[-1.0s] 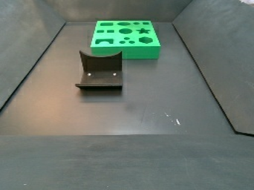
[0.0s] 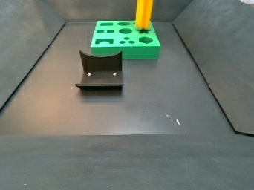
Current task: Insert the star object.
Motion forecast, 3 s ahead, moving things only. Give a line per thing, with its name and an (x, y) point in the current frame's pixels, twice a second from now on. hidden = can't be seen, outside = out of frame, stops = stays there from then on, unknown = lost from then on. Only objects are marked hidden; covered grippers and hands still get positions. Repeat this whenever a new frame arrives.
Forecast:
yellow star-shaped peg: (144, 10) (144, 11) (144, 13) (144, 14) (146, 15) (149, 18) (149, 21)

